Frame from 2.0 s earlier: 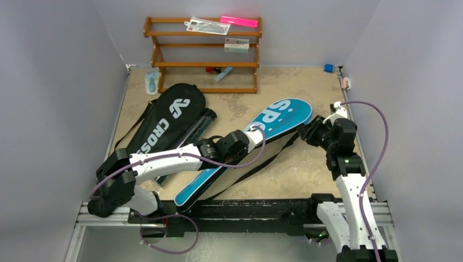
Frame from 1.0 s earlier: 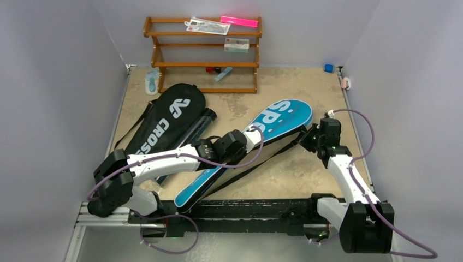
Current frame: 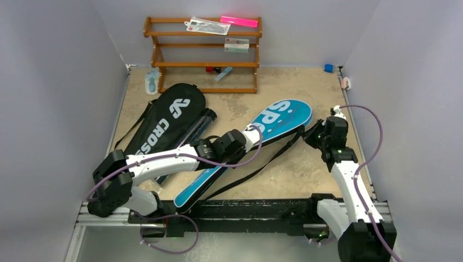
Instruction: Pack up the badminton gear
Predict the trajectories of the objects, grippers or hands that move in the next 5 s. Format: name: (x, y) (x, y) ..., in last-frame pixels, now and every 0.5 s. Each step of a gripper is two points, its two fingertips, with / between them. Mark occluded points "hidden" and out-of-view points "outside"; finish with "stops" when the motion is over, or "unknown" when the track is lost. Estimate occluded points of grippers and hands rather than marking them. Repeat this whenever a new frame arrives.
robot's right gripper: (303, 134)/(303, 134) (299, 129)/(302, 131) (295, 130)/(297, 131) (296, 130)/(299, 131) (295, 130)/(299, 132) (295, 127)/(298, 129) (292, 125)/(295, 127) (292, 126)/(294, 128) (294, 125)/(295, 126) (288, 134)/(289, 134) (289, 136)/(293, 138)

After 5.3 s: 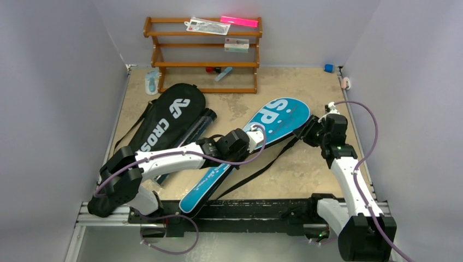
robot's left gripper: (243, 159)/(244, 159) (243, 159)/(244, 159) (240, 154)/(241, 155) (240, 155)/(241, 156) (240, 155)/(241, 156) (240, 155)/(241, 156) (240, 155)/(241, 156) (241, 156)/(242, 157) (236, 151)/(237, 152) (240, 152)/(240, 153) (239, 147)/(247, 159)
robot's right gripper: (294, 131)/(300, 134) (299, 131)/(305, 133) (288, 130)/(295, 131) (291, 125)/(300, 126) (295, 123)/(299, 124) (297, 122)/(298, 123) (298, 121)/(298, 121) (300, 127)/(300, 127) (294, 135)/(294, 135) (263, 147)/(263, 147) (272, 139)/(272, 139)

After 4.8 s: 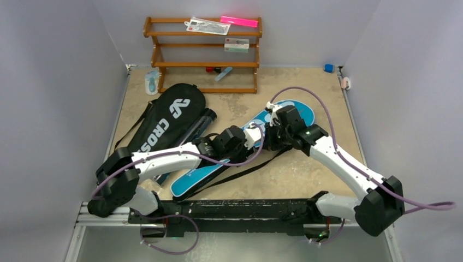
blue racket bag: (252, 143) (261, 140) (263, 139) (267, 139) (276, 138) (278, 137) (274, 136) (272, 136) (272, 136) (283, 134) (284, 134)
robot's left gripper: (240, 147)/(247, 157) (234, 157)/(242, 169) (231, 175)/(231, 176) (231, 167)/(231, 168) (236, 159)/(236, 159) (237, 156)/(238, 157) (233, 155)/(234, 156) (231, 154)/(232, 155) (230, 153)/(231, 154) (230, 145)/(232, 146) (236, 135)/(244, 141)
robot's right gripper: (263, 146)/(263, 146) (275, 139)/(275, 139) (273, 139)/(273, 139) (250, 157)/(250, 157) (250, 158)/(260, 156) (274, 143)/(284, 157) (280, 143)/(286, 156) (280, 139)/(286, 149) (294, 139)/(298, 147) (300, 141)/(300, 141) (301, 143)/(301, 143)

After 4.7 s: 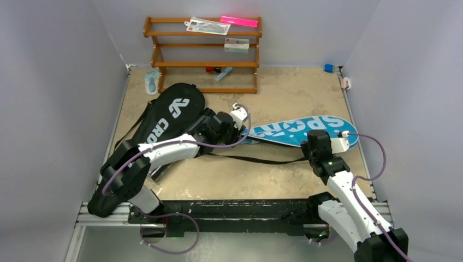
blue racket bag: (290, 133) (279, 135) (277, 135) (276, 135) (276, 134) (278, 134) (284, 132) (290, 130) (289, 127) stops
robot's left gripper: (235, 133)/(240, 138) (244, 145)/(251, 150) (241, 159)/(250, 159) (241, 152)/(250, 151) (243, 146)/(244, 146) (233, 148)/(234, 148) (205, 156)/(205, 156) (202, 154)/(203, 154) (196, 141)/(210, 138) (168, 123)/(191, 120) (145, 126)/(168, 121)
robot's right gripper: (304, 143)/(304, 143) (299, 143)/(299, 143) (298, 140)/(298, 140) (296, 140)/(296, 140) (295, 139)/(295, 139) (301, 136)/(301, 136) (316, 135)/(316, 135) (316, 132)/(316, 132) (301, 111)/(314, 125) (296, 123)/(314, 126) (297, 123)/(316, 123)

